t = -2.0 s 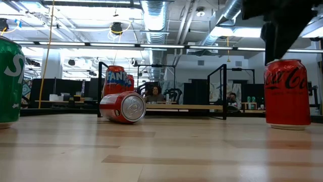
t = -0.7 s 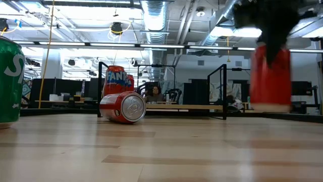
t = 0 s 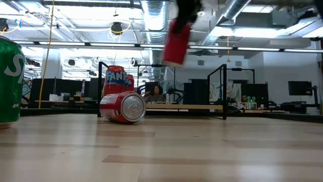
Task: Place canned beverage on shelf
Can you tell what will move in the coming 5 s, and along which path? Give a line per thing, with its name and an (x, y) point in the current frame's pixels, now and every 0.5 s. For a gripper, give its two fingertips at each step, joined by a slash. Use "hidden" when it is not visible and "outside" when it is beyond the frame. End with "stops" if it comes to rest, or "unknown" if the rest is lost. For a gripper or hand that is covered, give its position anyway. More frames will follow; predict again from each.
red Coca-Cola can: (177, 43) (171, 66) (167, 84) (165, 84) (164, 85) (163, 85) stops
robot's left gripper: outside outside outside outside outside outside (124, 9)/outside (152, 26)/(154, 20) (168, 53)/(171, 52) (163, 69)/(167, 70) (160, 74)/(163, 72)
robot's right gripper: (176, 31)/(177, 37) (166, 66)/(168, 68) (164, 75)/(166, 77) (158, 75)/(160, 75) (160, 76)/(163, 75) (161, 67)/(162, 65) (182, 8)/(184, 15) outside outside outside outside

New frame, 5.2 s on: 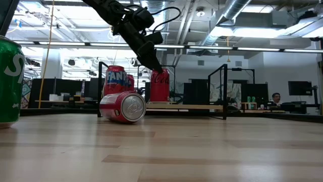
red Coca-Cola can: (160, 86) (154, 87) (149, 88) (144, 88) (141, 89) stops
robot's left gripper: (161, 74)/(162, 72) (154, 76)/(159, 74) (145, 78)/(150, 78) (140, 80)/(145, 81) (136, 81)/(141, 82) (134, 81)/(140, 83) (135, 82)/(141, 82) (133, 83)/(140, 84) (134, 82)/(141, 83) (133, 73)/(141, 73) (134, 56)/(141, 58)

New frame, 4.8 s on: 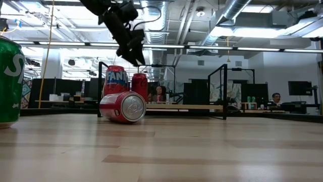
robot's left gripper: (138, 66)/(145, 64) (115, 48)/(122, 49) (105, 70)/(105, 70) (108, 73)/(108, 73) (109, 79)/(109, 79) (112, 78)/(112, 78) (115, 77)/(115, 77) (106, 81)/(106, 81) (98, 66)/(98, 66) (97, 51)/(97, 51) (95, 54)/(95, 54)
robot's right gripper: outside outside outside outside outside outside outside outside outside/(225, 1) (223, 47)/(225, 46) (227, 55)/(227, 55)

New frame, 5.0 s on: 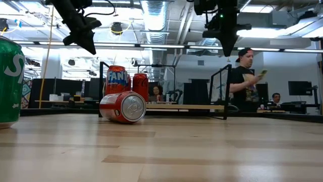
red Coca-Cola can: (123, 107) (123, 107) (123, 107) (123, 107) (123, 107) (123, 107) (123, 107) (135, 108) (132, 108) (125, 108) (128, 104)
robot's left gripper: (95, 54)/(95, 54) (94, 55)/(94, 55) (94, 54)/(94, 54) (109, 31)/(109, 31) (105, 0)/outside (121, 31)/(104, 26) (137, 80)/(118, 86) (133, 107)/(112, 110) (126, 113)/(104, 113) (122, 112)/(95, 111) (118, 113)/(95, 111)
robot's right gripper: (227, 55)/(227, 55) (233, 71)/(233, 71) (223, 71)/(223, 70) (228, 50)/(229, 50) (233, 5)/(235, 7) outside (238, 6)/(239, 7) (241, 3)/(241, 5) outside/(244, 1) stops

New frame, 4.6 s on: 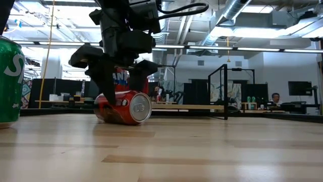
red Coca-Cola can: (123, 108) (129, 103) (135, 99) (161, 48) hidden hidden hidden hidden hidden hidden hidden
robot's left gripper: (120, 113)/(94, 111) (121, 111)/(101, 109) (150, 95)/(137, 88) (180, 45)/(176, 30) outside outside outside outside outside outside outside
robot's right gripper: outside/(244, 1) outside/(244, 1) outside outside outside outside outside outside outside outside outside

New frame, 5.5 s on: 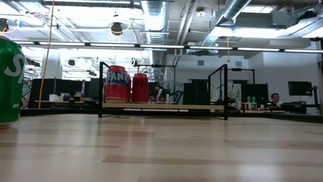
red Coca-Cola can: hidden hidden (112, 1) (133, 33) (169, 87) (200, 109) (227, 110) (252, 110) (229, 109) (179, 98) (167, 53)
robot's left gripper: outside outside (134, 9)/outside (138, 61)/(119, 51) (127, 76)/(110, 65) (120, 83)/(103, 72) (118, 85)/(101, 73) (115, 85)/(96, 71) (113, 85)/(94, 70) (109, 86)/(91, 70) (109, 53)/(89, 36)
robot's right gripper: outside outside outside outside/(132, 11) (176, 19)/(164, 35) (201, 56)/(171, 65) (252, 130)/(206, 127) (260, 129)/(217, 134) (219, 138)/(191, 129) (149, 108)/(149, 104) (116, 1)/(125, 19)

